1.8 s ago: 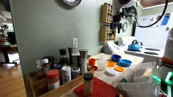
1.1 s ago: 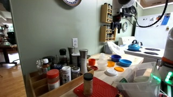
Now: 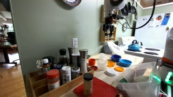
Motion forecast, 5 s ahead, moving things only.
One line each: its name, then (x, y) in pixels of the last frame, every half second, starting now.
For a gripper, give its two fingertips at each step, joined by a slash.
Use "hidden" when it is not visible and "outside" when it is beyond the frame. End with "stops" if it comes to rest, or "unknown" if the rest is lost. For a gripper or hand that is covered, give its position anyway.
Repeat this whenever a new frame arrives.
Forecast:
gripper: (111, 36)/(106, 36) (105, 45)/(101, 46) (105, 46)/(100, 46) (111, 52)/(108, 54) (112, 59)/(109, 62) (114, 64)/(113, 67) (113, 67)/(112, 71) (113, 69)/(112, 73) stops

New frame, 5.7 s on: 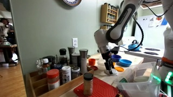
white round lid: (111, 72) (112, 69) (112, 66) (112, 62) (111, 60) (108, 60) (105, 60) (103, 60) stops
gripper: (113, 68)/(111, 73) (113, 68)/(111, 72) (113, 64)/(112, 68) (113, 60)/(112, 63) (113, 57)/(111, 61) (108, 56)/(106, 59) (105, 57)/(104, 60) stops

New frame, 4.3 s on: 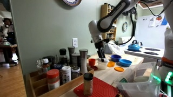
white round lid: (103, 60) (103, 60) (102, 60) (103, 60) (103, 60) (103, 60) (103, 61) (103, 64) (103, 66) stops

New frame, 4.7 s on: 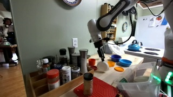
gripper: (104, 58)/(103, 61) (104, 58)/(103, 61) (104, 59)/(104, 61) (104, 60)/(104, 62) (105, 57)/(102, 59) (106, 57)/(101, 59) (106, 58)/(98, 61) (110, 63)/(101, 66) (110, 64)/(100, 68) (111, 67)/(101, 70) (110, 68)/(99, 70)

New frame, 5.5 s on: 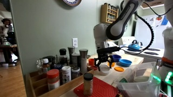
white round lid: (104, 69) (105, 69) (105, 69) (105, 69) (105, 66) (106, 62) (105, 59) (103, 58) stops
gripper: (110, 68)/(100, 70) (110, 68)/(100, 71) (110, 69)/(100, 71) (109, 69)/(101, 71) (109, 66)/(101, 68) (111, 62)/(103, 64) (108, 58)/(102, 60) (106, 59)/(100, 61) (106, 58)/(100, 60) (107, 58)/(102, 61) (107, 58)/(102, 61)

